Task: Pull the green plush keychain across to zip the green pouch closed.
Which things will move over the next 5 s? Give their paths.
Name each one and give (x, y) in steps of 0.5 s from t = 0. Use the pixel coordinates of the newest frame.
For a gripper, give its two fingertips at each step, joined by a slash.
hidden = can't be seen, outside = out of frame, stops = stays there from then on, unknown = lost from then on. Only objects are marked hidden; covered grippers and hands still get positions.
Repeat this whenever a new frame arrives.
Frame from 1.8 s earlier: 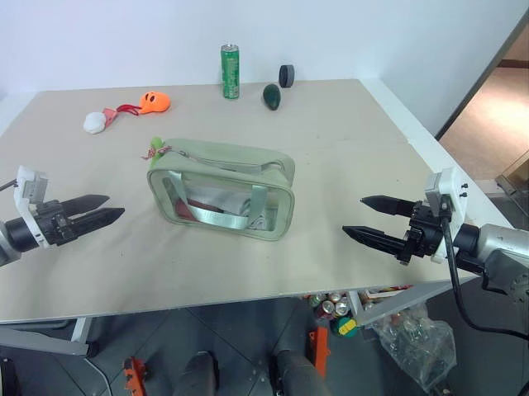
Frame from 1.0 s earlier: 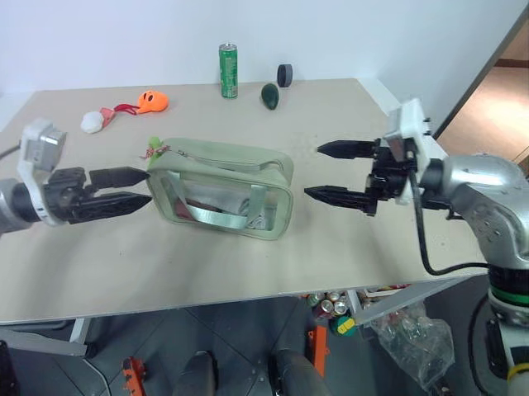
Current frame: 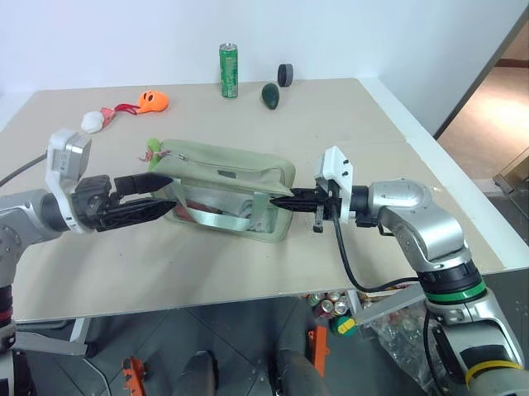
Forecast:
green pouch with clear window: (223, 191) (230, 186) stops
green plush keychain: (154, 152) (158, 158) (160, 159) (161, 160) (162, 160) (165, 153) (161, 153) (142, 125) (161, 130) (180, 134) (196, 139)
left gripper: (173, 179)/(177, 203) (156, 160)/(158, 178) (151, 163)/(153, 175) (150, 171)/(153, 177) (149, 178)/(153, 179) (168, 163)/(171, 167) (164, 160)/(168, 164) (142, 125)/(145, 129) (160, 128)/(163, 132) (179, 131)/(181, 136) (195, 136)/(197, 141)
right gripper: (281, 192)/(269, 200) (293, 176)/(282, 186) (297, 174)/(285, 185) (298, 176)/(286, 186) (299, 178)/(288, 188) (298, 182)/(286, 192) stops

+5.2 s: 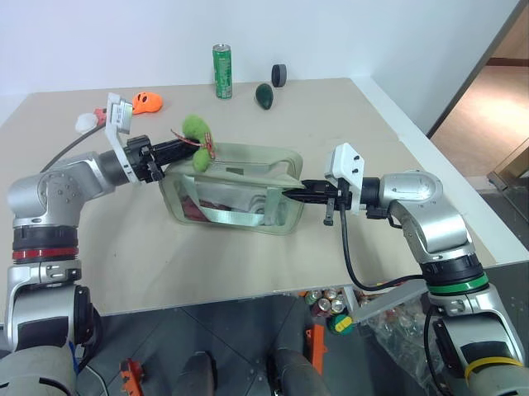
green pouch with clear window: (231, 188) (231, 188) (231, 188) (232, 189) (228, 194) (232, 196) (238, 197) (242, 198) (243, 198) (244, 199) (248, 199)
green plush keychain: (198, 142) (207, 146) (207, 146) (207, 146) (207, 153) (207, 156) (209, 158) (211, 160) (213, 160) (215, 154) (291, 146)
left gripper: (197, 139)/(200, 144) (181, 121)/(186, 124) (150, 177)/(157, 184) (178, 178)/(182, 182) (176, 183)/(180, 186) (180, 186)/(183, 189) (185, 188)/(189, 192) (188, 189)/(191, 193) (190, 190)/(193, 194) (191, 191)/(194, 195) (195, 191)/(198, 194)
right gripper: (294, 184)/(282, 193) (294, 184)/(281, 193) (293, 184)/(280, 193) (293, 184)/(280, 193) (295, 182)/(283, 198) (302, 174)/(292, 206) (283, 151)/(275, 196) (222, 132)/(216, 186) (205, 146)/(203, 187) (207, 158)/(207, 167) (287, 143)/(285, 151)

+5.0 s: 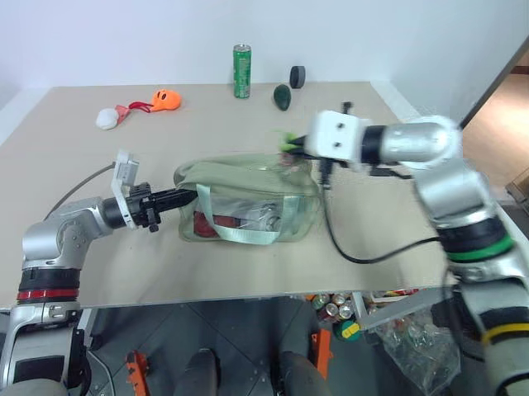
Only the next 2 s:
green plush keychain: (291, 146) (357, 158) hidden hidden (315, 240)
left gripper: (195, 191)/(198, 194) (199, 191)/(203, 195) (198, 191)/(202, 195) (198, 191)/(201, 195) (167, 194)/(171, 199)
right gripper: (287, 143)/(285, 151) (351, 162)/(354, 169) (332, 190)/(333, 197) (314, 217)/(312, 224) (373, 193)/(361, 221)

